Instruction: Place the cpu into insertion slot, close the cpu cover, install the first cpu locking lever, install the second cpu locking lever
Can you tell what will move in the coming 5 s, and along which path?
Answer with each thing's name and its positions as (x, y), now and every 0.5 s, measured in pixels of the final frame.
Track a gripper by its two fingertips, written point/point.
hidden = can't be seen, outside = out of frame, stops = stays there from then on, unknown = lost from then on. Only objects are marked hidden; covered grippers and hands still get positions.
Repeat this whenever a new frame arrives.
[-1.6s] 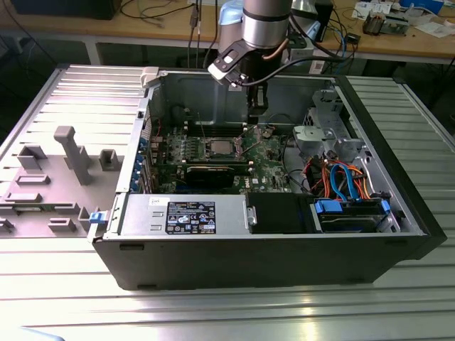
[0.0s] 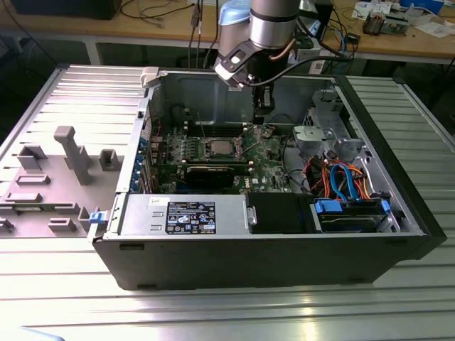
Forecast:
gripper: (257, 123)/(257, 123) (259, 123)/(259, 123) (260, 123)/(260, 123) (260, 123)/(260, 123) (261, 123)/(261, 123) (262, 123)/(262, 123) (265, 123)/(265, 123) (267, 123)/(267, 123) stops

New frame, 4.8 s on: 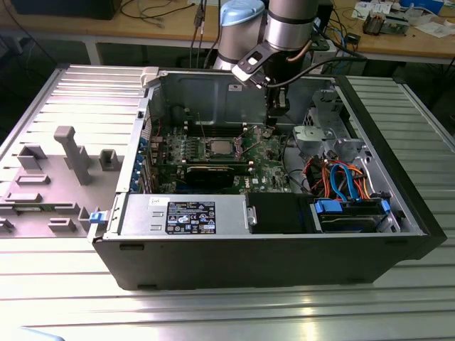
gripper: (270, 124)/(270, 123) (270, 123)/(270, 123) (270, 124)/(270, 123) (269, 127)/(269, 127) (269, 130)/(269, 130) (268, 133)/(268, 133) (267, 134)/(267, 134) (265, 134)/(265, 133) stops

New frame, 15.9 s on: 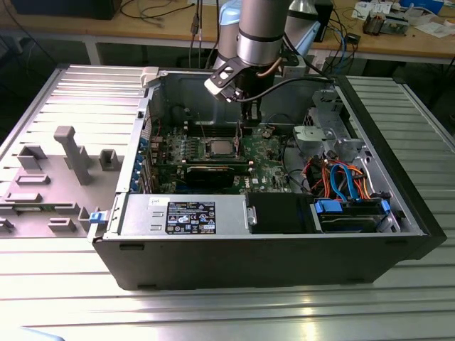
metal CPU socket cover: (238, 135) (236, 135) (221, 147) stops
gripper: (246, 133)/(246, 133) (246, 133)/(245, 133) (245, 133)/(245, 133) (244, 133)/(244, 133) (243, 133)/(243, 133) (242, 133)/(242, 133) (241, 133)/(241, 133) (240, 133)/(240, 133) stops

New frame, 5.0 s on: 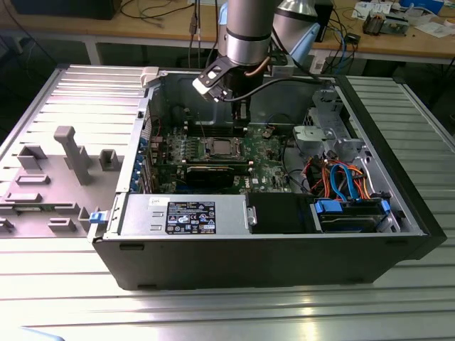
gripper: (237, 133)/(237, 133) (235, 133)/(235, 133) (232, 133)/(232, 133) (230, 133)/(230, 133) (228, 134)/(228, 133) (225, 134)/(225, 134) (223, 137)/(223, 137) (217, 138)/(217, 138) (214, 140)/(214, 140) (213, 143)/(213, 143) (212, 146)/(212, 146)

